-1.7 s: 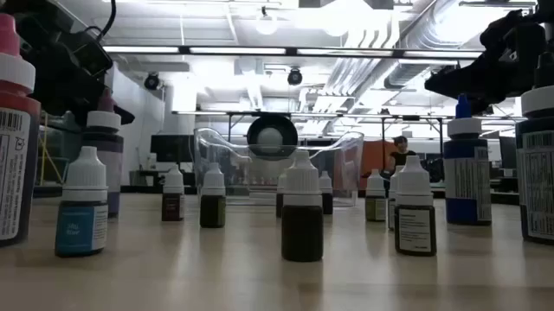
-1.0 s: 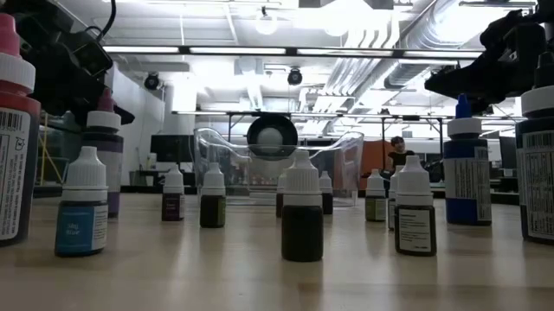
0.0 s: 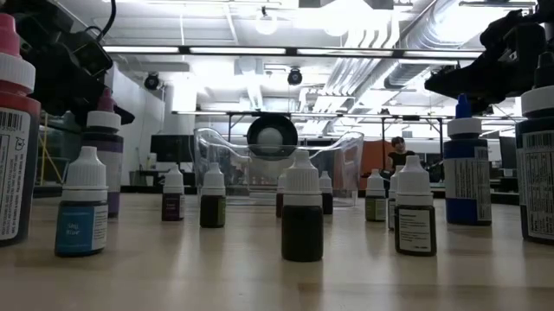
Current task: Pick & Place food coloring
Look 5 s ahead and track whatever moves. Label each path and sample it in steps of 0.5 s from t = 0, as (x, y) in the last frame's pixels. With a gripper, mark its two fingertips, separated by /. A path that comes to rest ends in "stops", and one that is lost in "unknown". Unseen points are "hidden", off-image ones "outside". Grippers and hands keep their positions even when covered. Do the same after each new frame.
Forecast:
robot's right gripper: (423, 86)/(423, 86) (423, 86)/(423, 86) (423, 86)/(423, 86) (423, 85)/(423, 85) (434, 73)/(434, 73) (422, 30)/(419, 34) outside (369, 24)/(361, 35) (368, 58)/(359, 72) (356, 62)/(351, 76) (367, 97)/(375, 113)

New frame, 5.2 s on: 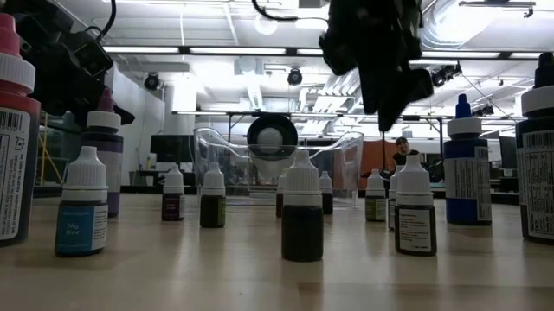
small green food coloring bottle: (375, 197) (375, 197) (375, 197) (375, 197) (375, 197) (375, 197) (375, 197) (374, 197) (373, 197) (367, 197) (319, 205)
robot's right gripper: (370, 120)/(383, 135) (367, 153)/(380, 164) (375, 162)/(385, 169) (368, 179)/(378, 184) (366, 182)/(377, 187) (372, 184)/(383, 188) (376, 184)/(382, 187) (374, 185)/(378, 187) (375, 185)/(377, 186) stops

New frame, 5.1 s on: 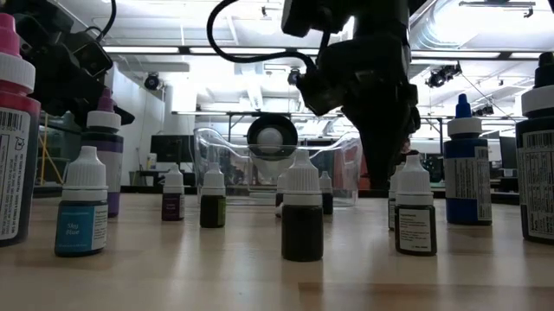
small dark red food coloring bottle: (285, 194) (285, 194) (285, 194) (285, 194) (285, 194) (285, 194) (285, 194) (285, 192) (280, 159) (276, 109) (290, 142)
robot's right gripper: (377, 187)/(377, 187) (337, 177)/(335, 178) (305, 163)/(296, 166) (297, 183)/(288, 184) (286, 182)/(279, 182) (285, 182)/(281, 182) (283, 193)/(279, 193) (286, 194)/(284, 194) (282, 154)/(281, 155) (280, 109)/(282, 109) (299, 153)/(301, 153)

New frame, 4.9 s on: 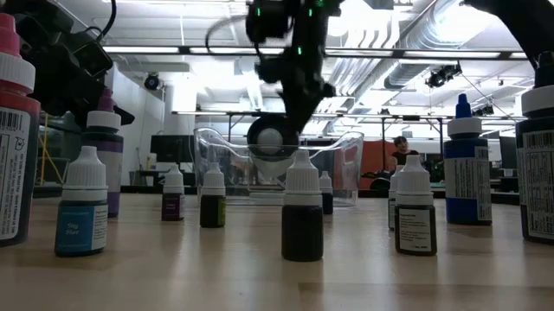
robot's right gripper: (294, 138)/(296, 138) (305, 176)/(308, 176) (309, 185)/(313, 185) (305, 184)/(311, 183) (303, 178)/(311, 178) (307, 131)/(316, 134) (318, 87)/(314, 95) (325, 111)/(305, 116) (317, 178)/(292, 176) (312, 198)/(285, 193) (305, 201)/(278, 194)

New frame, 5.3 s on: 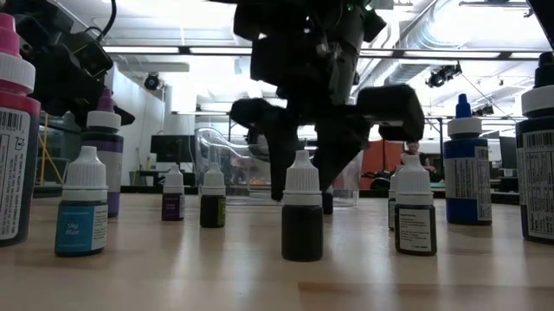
small green food coloring bottle: hidden hidden hidden hidden hidden hidden (222, 127) (257, 107) (258, 122) (244, 150) (236, 165)
robot's right gripper: (306, 209)/(278, 203) (302, 216)/(277, 210) (306, 221)/(281, 216) (304, 221)/(287, 218) (296, 220)/(287, 218) (270, 199)/(264, 198) (214, 127)/(214, 128) (248, 103)/(251, 103) (258, 101)/(262, 103) (232, 133)/(236, 134) (222, 149)/(226, 150)

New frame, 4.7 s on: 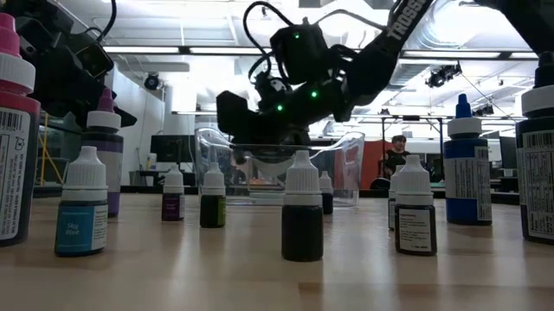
small green food coloring bottle: (239, 161) (233, 167) (228, 174) (228, 176) hidden hidden hidden hidden hidden hidden hidden
robot's right gripper: (230, 143)/(234, 145) (221, 153)/(225, 154) (220, 153)/(227, 155) (221, 153)/(228, 155) (218, 147)/(228, 150) (225, 119)/(235, 121) (282, 81)/(284, 86) (365, 75)/(352, 83) (334, 114)/(333, 123) (322, 152)/(333, 157) (314, 150)/(334, 159)

